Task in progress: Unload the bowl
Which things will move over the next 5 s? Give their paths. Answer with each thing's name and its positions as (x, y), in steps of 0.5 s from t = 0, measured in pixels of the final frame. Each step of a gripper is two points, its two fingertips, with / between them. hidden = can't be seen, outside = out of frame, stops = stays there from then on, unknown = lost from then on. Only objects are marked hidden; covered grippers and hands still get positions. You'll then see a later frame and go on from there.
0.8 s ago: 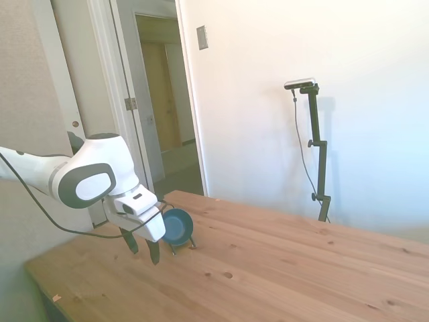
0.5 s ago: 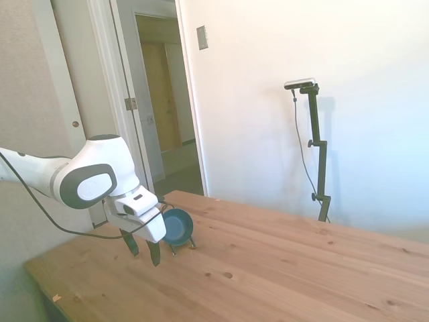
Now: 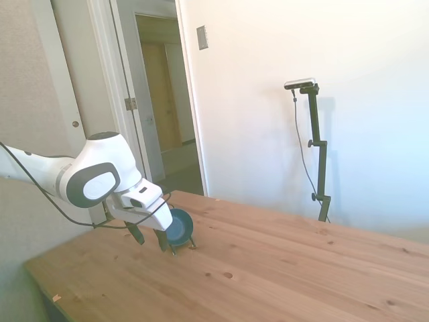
blue bowl: (175, 227) (175, 227) (175, 227) (175, 227) (175, 227) (176, 226) (177, 223) (164, 226) (153, 248) (165, 274) (168, 281)
gripper: (163, 249)/(143, 242) (171, 232)/(150, 230) (169, 229)/(149, 228) (168, 228)/(147, 228) (165, 225)/(150, 225) (164, 226)/(157, 225) (161, 221)/(161, 221) (142, 221)/(142, 221) (136, 242)/(136, 242) (155, 270)/(155, 270) (154, 270)/(154, 270)

